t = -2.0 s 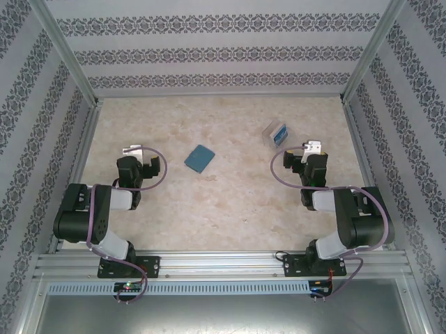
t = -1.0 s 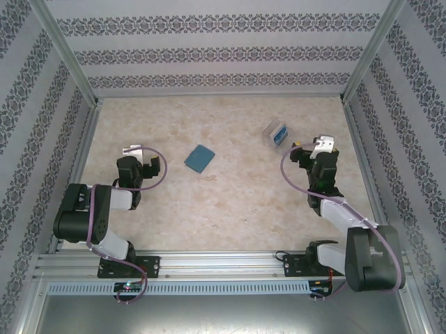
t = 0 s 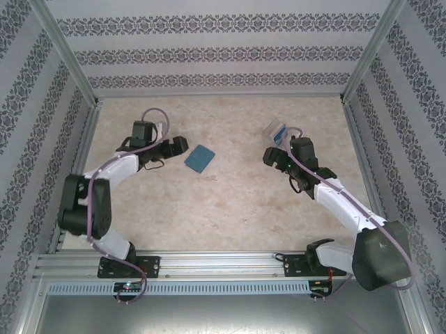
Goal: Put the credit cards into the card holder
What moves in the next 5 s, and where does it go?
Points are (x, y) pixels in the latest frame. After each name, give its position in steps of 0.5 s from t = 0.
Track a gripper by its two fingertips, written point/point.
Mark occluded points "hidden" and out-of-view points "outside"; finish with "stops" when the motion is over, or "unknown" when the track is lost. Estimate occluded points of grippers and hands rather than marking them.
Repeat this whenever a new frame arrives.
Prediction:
teal card holder: (199, 159) (200, 159) (203, 159) (208, 159) (208, 159) (207, 159) (199, 159) (181, 159) (185, 167) hidden (204, 185)
robot's left gripper: (168, 151)/(186, 145) (187, 161)/(196, 157) (195, 164)/(198, 163) (192, 160)/(192, 160) (192, 168)/(202, 163) (199, 168)/(204, 164) (200, 164)/(201, 164) (176, 162)/(177, 162) (194, 178)/(194, 178) (202, 186)/(217, 193) (186, 175)/(210, 178)
robot's right gripper: (269, 154)/(291, 162) (264, 156)/(285, 164) (259, 160)/(279, 168) (247, 160)/(266, 166) (218, 160)/(231, 162) (214, 163)/(221, 165) (211, 164)/(218, 166) (224, 165)/(236, 167) (252, 164)/(267, 168) (267, 164)/(283, 171) (254, 176)/(270, 181)

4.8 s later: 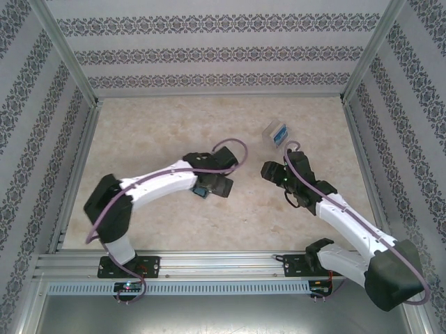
teal card holder: (203, 186) (205, 185) (206, 183) (207, 182) (207, 180) (205, 175) (204, 172) (205, 174) (205, 176) (215, 182) (215, 184)
robot's left gripper: (204, 181)/(224, 189) (178, 184)/(199, 182) (187, 186)/(199, 184) (197, 185)/(201, 184) (199, 186)/(206, 183) (201, 182)/(202, 182) (200, 177)/(200, 177) (201, 179)/(202, 179) (202, 180)/(202, 180) (197, 185)/(205, 183) (192, 190)/(210, 184)
robot's right gripper: (266, 168)/(281, 174) (229, 181)/(244, 184) (214, 183)/(226, 187) (211, 181)/(220, 185) (212, 180)/(218, 183) (210, 178)/(217, 182) (206, 173)/(215, 175) (205, 172)/(213, 173) (212, 172)/(213, 172) (229, 176)/(229, 176) (225, 177)/(225, 177)

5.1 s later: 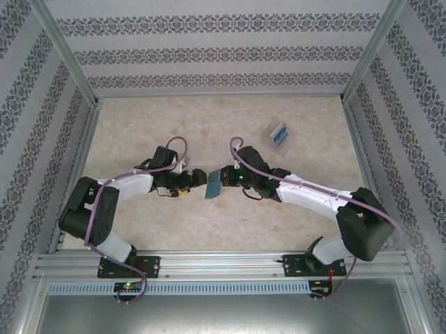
teal card holder: (214, 184) (211, 186) (219, 186) (230, 185) (233, 182) (227, 182) (225, 182) (222, 182) (219, 183) (222, 183) (224, 182)
robot's left gripper: (190, 190)/(207, 183) (187, 188)/(202, 179) (186, 189)/(200, 181) (194, 188)/(206, 182) (202, 184)/(215, 178) (204, 186)/(214, 180) (204, 186)/(216, 179) (205, 186)/(216, 179) (208, 184)/(213, 182) stops
robot's right gripper: (221, 175)/(222, 175) (211, 170)/(212, 170) (236, 173)/(236, 174) (255, 177)/(256, 178) (247, 175)/(248, 175) (238, 174)/(238, 174) (237, 172)/(237, 172) (232, 169)/(232, 169) (228, 167)/(228, 167) (247, 175)/(247, 175) (250, 176)/(251, 176)

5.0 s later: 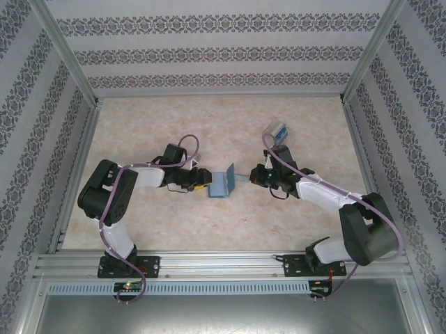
robot's right gripper: (252, 176)/(252, 176) (254, 182)/(255, 182) (253, 185)/(254, 185) (251, 172)/(263, 174) (228, 181)/(235, 182) (222, 188)/(228, 189) (220, 186)/(225, 188) (219, 186)/(225, 187) (220, 186)/(225, 187) (222, 184)/(227, 185) (222, 183)/(226, 185)

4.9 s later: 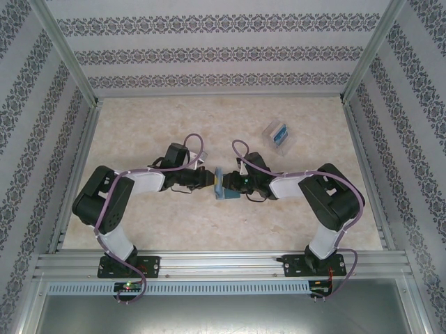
teal card holder: (225, 185) (225, 184) (224, 184) (223, 184) (223, 184) (223, 184) (223, 183) (223, 183) (222, 182) (219, 183) (215, 184)
robot's left gripper: (216, 183)/(217, 182) (214, 184)/(218, 182) (212, 184)/(219, 181) (215, 182)/(218, 180) (213, 180)/(216, 179) (214, 180)/(216, 178) (216, 178)/(216, 178) (214, 177)/(214, 177) (214, 178)/(214, 177) (207, 179)/(208, 178) (183, 179)/(191, 172)
robot's right gripper: (223, 183)/(227, 185) (223, 183)/(226, 185) (220, 184)/(224, 185) (220, 184)/(224, 185) (220, 184)/(224, 185) (220, 184)/(224, 185) (220, 184)/(224, 185) (231, 183)/(239, 186) (223, 179)/(231, 181) (214, 182)/(223, 184) (205, 185)/(219, 184)

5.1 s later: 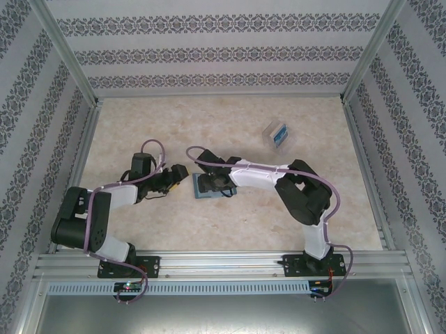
robot's left gripper: (179, 182)/(189, 173) (178, 184)/(189, 176) (171, 185)/(184, 176) (169, 186)/(182, 178) (167, 182)/(183, 177) (165, 184)/(183, 179) stops
robot's right gripper: (205, 186)/(220, 184) (203, 186)/(221, 182) (199, 189)/(216, 183) (198, 182)/(219, 175) (233, 152)/(255, 152) (265, 127)/(284, 132) (258, 124)/(270, 128) (257, 128)/(266, 130) (256, 133)/(266, 135) (257, 142)/(266, 143) (256, 160)/(267, 160)

